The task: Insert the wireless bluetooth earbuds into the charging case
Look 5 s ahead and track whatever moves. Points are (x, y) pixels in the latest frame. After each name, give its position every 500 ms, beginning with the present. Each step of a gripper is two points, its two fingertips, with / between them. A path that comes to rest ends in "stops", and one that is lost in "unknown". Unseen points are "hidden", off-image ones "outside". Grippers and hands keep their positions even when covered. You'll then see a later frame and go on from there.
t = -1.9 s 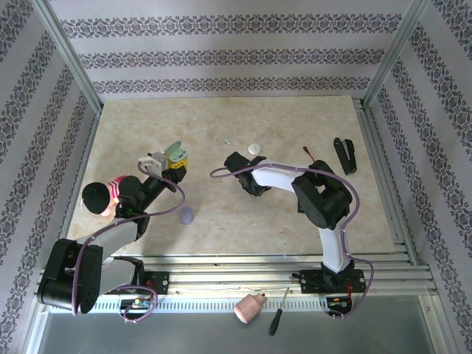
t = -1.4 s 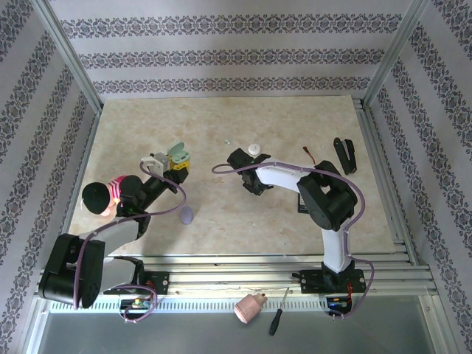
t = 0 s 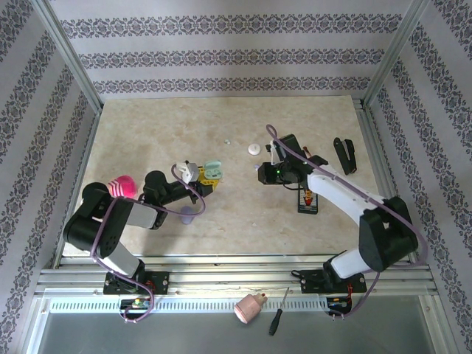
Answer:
mint green charging case: (212, 170) (218, 174) (221, 176) (222, 176) (222, 174) (211, 165) (196, 161) (192, 161) stops
first mint green earbud: (256, 167) (236, 174) (227, 178) (226, 179) (226, 177) (216, 168) (202, 164) (197, 164) stops
robot's left gripper: (213, 172)/(217, 179) (221, 177)/(223, 185) (223, 177)/(225, 186) (224, 177)/(226, 186) (224, 176)/(226, 185) (208, 164)/(212, 171) (196, 162)/(202, 169) stops
robot's right gripper: (261, 175)/(264, 176) (235, 175)/(237, 174) (228, 177)/(230, 175) (228, 179)/(229, 177) (226, 181)/(232, 176) (236, 165)/(247, 157) (228, 140)/(242, 136) (222, 133)/(236, 132) (218, 133)/(232, 133) (224, 139)/(231, 140) (227, 140)/(231, 141)

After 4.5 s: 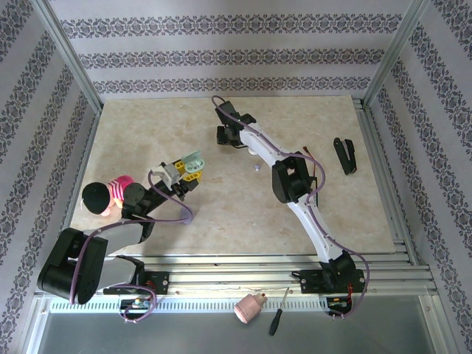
mint green charging case: (193, 161) (192, 161) (194, 164) (196, 166) (198, 166) (196, 165) (197, 164) (198, 164) (198, 164) (205, 167) (217, 159)
first mint green earbud: (198, 164) (197, 164) (199, 166) (201, 169) (203, 168) (201, 167) (202, 167) (203, 167) (203, 167) (211, 169) (222, 161)
robot's left gripper: (194, 162)/(200, 169) (193, 161)/(199, 169) (193, 162)/(199, 170) (197, 166)/(202, 174) (198, 166)/(204, 174) (198, 165)/(203, 173) (198, 164)/(203, 172) (198, 164)/(203, 172) (199, 164)/(204, 172) (205, 167)/(210, 175) (217, 160)/(224, 167)
robot's right gripper: (224, 139)/(231, 140) (227, 140)/(231, 141) (237, 163)/(241, 163) (249, 188)/(256, 188) (246, 186)/(258, 185) (246, 184)/(253, 184) (247, 189)/(253, 189) (248, 190)/(253, 191) (250, 190)/(254, 190) (253, 176)/(256, 176) (239, 157)/(243, 156)

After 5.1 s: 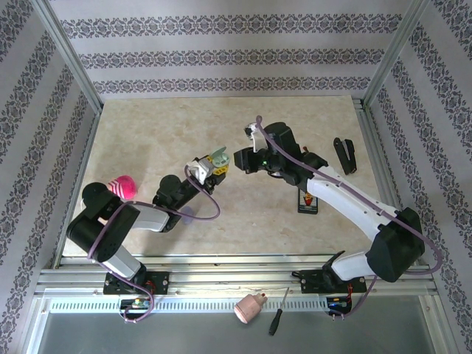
mint green charging case: (219, 157) (218, 153) (218, 153) (218, 153) (218, 153) (229, 165) (232, 169) (232, 167) (231, 164) (231, 161) (234, 159)
first mint green earbud: (224, 159) hidden hidden hidden hidden (237, 168) (237, 170) hidden hidden hidden hidden
robot's left gripper: (219, 158)/(225, 164) (218, 154)/(225, 159) (219, 154)/(226, 159) (219, 154)/(226, 159) (219, 154)/(227, 160) (229, 163)/(235, 171) (232, 167)/(237, 176) (232, 163)/(237, 172) (231, 158)/(236, 165) (231, 158)/(236, 166) (214, 161)/(230, 179)
robot's right gripper: (234, 157)/(238, 156) (221, 156)/(224, 155) (217, 154)/(220, 153) (215, 155)/(219, 154) (217, 157)/(226, 154) (235, 146)/(253, 143) (232, 154)/(249, 152) (238, 156)/(251, 158) (232, 158)/(237, 164) (232, 157)/(233, 161) (239, 156)/(241, 158)

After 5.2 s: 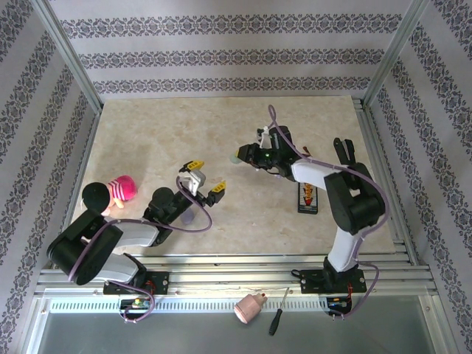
lavender charging case: (187, 215) (187, 215) (187, 215) (187, 215) hidden hidden hidden hidden hidden (230, 179) (232, 180)
robot's left gripper: (204, 164)/(224, 181) (188, 172)/(211, 184) (175, 193)/(200, 196) (169, 210)/(195, 208) (172, 221)/(196, 218) (175, 221)/(187, 220) (179, 218)/(189, 218) (188, 206)/(197, 208) (210, 184)/(218, 188) (225, 183)/(231, 189) (228, 184)/(233, 191)
robot's right gripper: (237, 154)/(241, 156) (229, 150)/(234, 152) (232, 150)/(249, 151) (243, 156)/(264, 153) (247, 157)/(269, 153) (247, 158)/(269, 154) (248, 157)/(269, 154) (253, 154)/(270, 157) (243, 167)/(253, 175) (235, 172)/(241, 180) (234, 176)/(236, 180)

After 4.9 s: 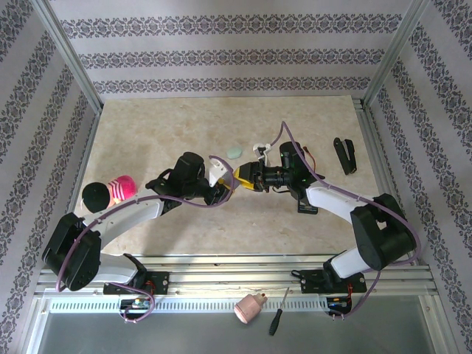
lavender charging case: (232, 181) (236, 172) (241, 159) (243, 153) (245, 147) stops
robot's left gripper: (228, 184)/(233, 191) (226, 175)/(238, 191) (224, 158)/(241, 177) (229, 145)/(246, 167) (235, 146)/(247, 165) (238, 143)/(248, 159) (240, 145)/(249, 159) (241, 144)/(249, 157) stops
robot's right gripper: (234, 175)/(237, 180) (236, 174)/(237, 176) (246, 154)/(246, 157) (251, 145)/(250, 148) (253, 142)/(251, 145) (251, 143)/(249, 146) stops

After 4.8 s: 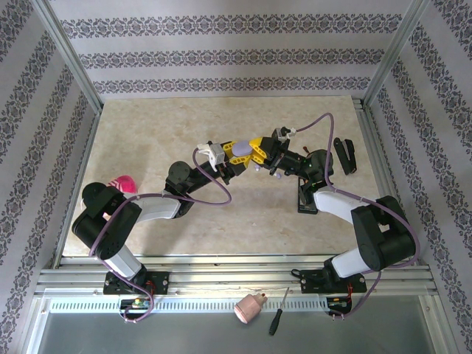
lavender charging case: (242, 148) (243, 148) (239, 157) (242, 168) (242, 169) (242, 169) (240, 168) (238, 169) (236, 169) stops
robot's left gripper: (243, 146)/(249, 154) (243, 146)/(248, 154) (239, 155)/(244, 163) (243, 167)/(246, 176) (244, 170)/(247, 178) (243, 169)/(246, 177) (243, 169)/(245, 177) (243, 171)/(245, 180) (238, 172)/(240, 180) (236, 173)/(239, 182) (236, 176)/(238, 184)
robot's right gripper: (250, 143)/(248, 147) (255, 137)/(248, 150) (268, 136)/(273, 141) (251, 178)/(260, 160) (245, 177)/(255, 158) (245, 173)/(257, 154) (246, 163)/(259, 145) (247, 161)/(262, 143) (274, 149)/(292, 146) (273, 171)/(290, 175) (264, 170)/(280, 174)

